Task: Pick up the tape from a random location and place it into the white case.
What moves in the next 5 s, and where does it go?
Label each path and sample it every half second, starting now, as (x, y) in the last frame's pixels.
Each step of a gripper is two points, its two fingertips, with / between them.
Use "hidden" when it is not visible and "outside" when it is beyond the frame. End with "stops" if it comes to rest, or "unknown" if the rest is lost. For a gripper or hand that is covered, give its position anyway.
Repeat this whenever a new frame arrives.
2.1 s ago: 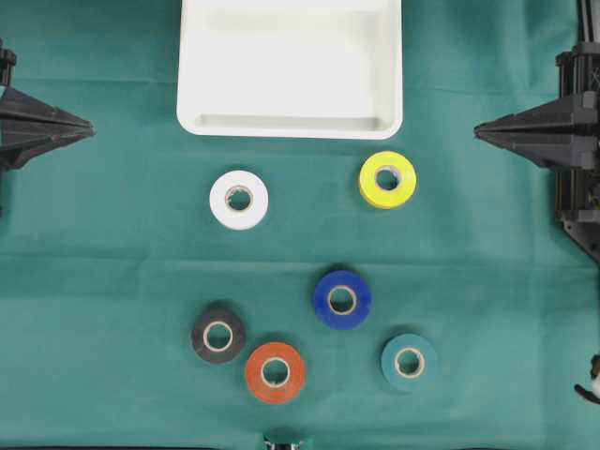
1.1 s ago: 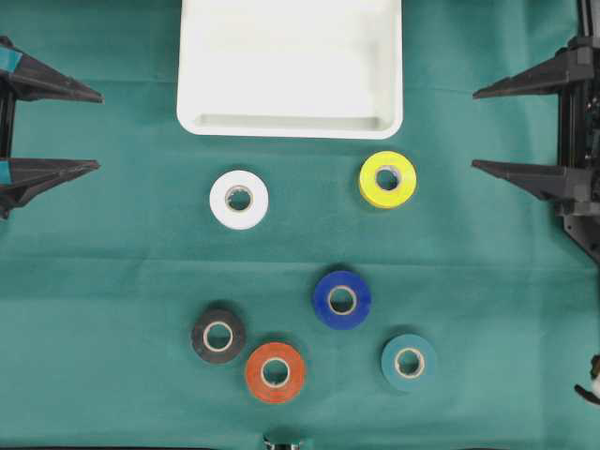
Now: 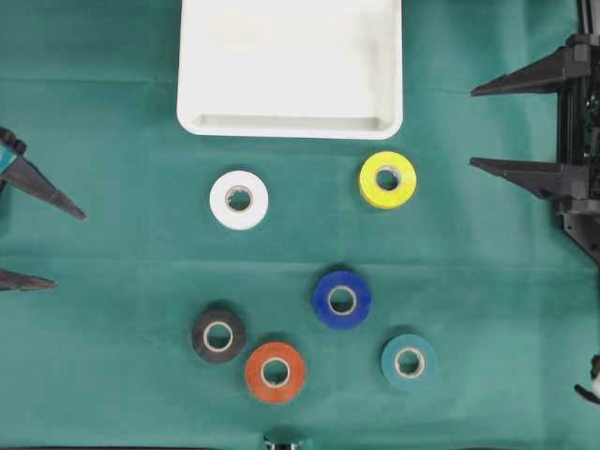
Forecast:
robot's left gripper: (91, 208)/(50, 294) (118, 222)/(78, 308) (227, 269)/(191, 355) (249, 280)/(215, 364) (227, 277)/(194, 356) (226, 271)/(194, 348) (228, 270)/(196, 347) (230, 273)/(200, 345) (237, 279)/(211, 342) (241, 285)/(216, 345) (240, 285)/(216, 342)

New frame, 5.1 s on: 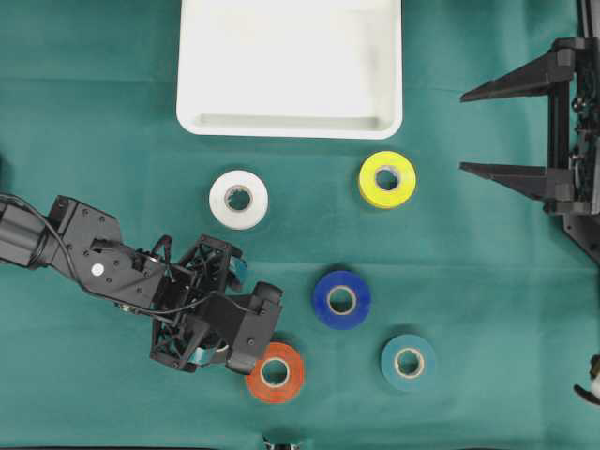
black tape roll: (218, 336) (218, 336) (216, 332) (208, 332) (199, 333) (190, 333) (187, 333) (197, 284) (209, 168) (196, 81) (205, 52)
robot's left gripper: (240, 285)/(216, 342) (230, 301)/(221, 322) (227, 306)/(222, 317) (217, 303)/(212, 315) (216, 305)/(210, 319) (201, 298)/(193, 314) (200, 297)/(193, 313) (204, 270)/(198, 286) (223, 132)/(222, 147) (186, 32)/(189, 47) (190, 23)/(194, 37)

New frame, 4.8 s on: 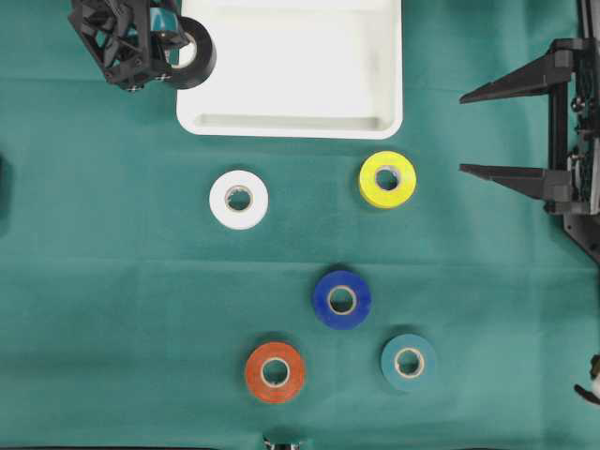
black tape roll: (183, 53) (238, 51) (300, 49) (307, 51) (297, 59) (289, 68) (289, 71) (287, 76) (284, 81) stops
robot's left gripper: (181, 25)/(184, 39) (236, 21)/(238, 36) (315, 18)/(316, 32) (312, 22)/(314, 36) (298, 37)/(300, 50) (289, 48)/(291, 60) (295, 49)/(296, 60) (287, 46)/(291, 70) (285, 32)/(293, 89) outside/(300, 68) outside/(305, 47)

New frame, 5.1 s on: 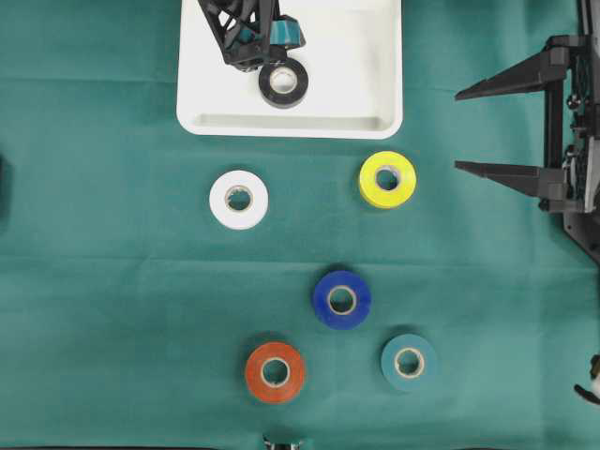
robot's left gripper: outside/(304, 48) (301, 82)/(292, 160) (297, 152)/(278, 229) (240, 125)/(224, 206) (144, 92)/(137, 177) (102, 101)/(97, 180) (86, 119)/(82, 189) stops
robot's right gripper: (461, 172)/(460, 90) (461, 172)/(460, 90) (461, 172)/(460, 90) (464, 172)/(463, 90) (467, 173)/(466, 92) (480, 172)/(480, 94) (481, 183)/(480, 109) (476, 187)/(475, 116) (477, 188)/(475, 117) (482, 213)/(474, 142) (483, 213)/(475, 143)

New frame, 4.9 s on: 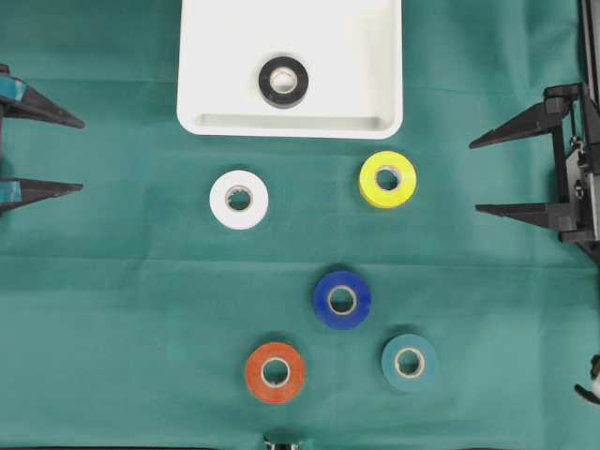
robot's right gripper: (483, 213)/(475, 143) (468, 214)/(460, 142) (400, 217)/(394, 146) (391, 209)/(390, 143) (395, 210)/(399, 147) (393, 211)/(398, 148) (392, 211)/(397, 148) (390, 216)/(398, 158) (377, 223)/(385, 168) (378, 227)/(387, 175) (377, 227)/(387, 176)

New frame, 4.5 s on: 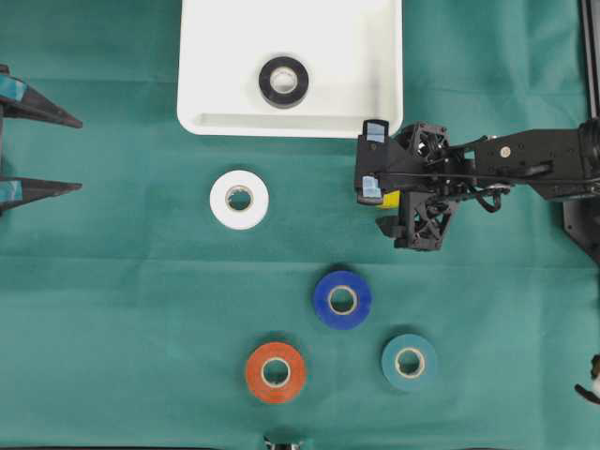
yellow tape roll: (387, 179) (387, 179) (387, 179) (387, 174) (387, 149) (393, 140) (398, 132) (403, 124) (402, 97) (405, 22) (406, 6)
robot's right gripper: (377, 227)/(387, 175) (377, 227)/(386, 177) (380, 213)/(386, 184) (382, 204)/(386, 183) (387, 181)/(391, 157) (400, 164)/(404, 138) (401, 164)/(405, 138) (401, 164)/(405, 137) (399, 136)/(405, 110) (410, 36)/(423, 13) (424, 6)/outside

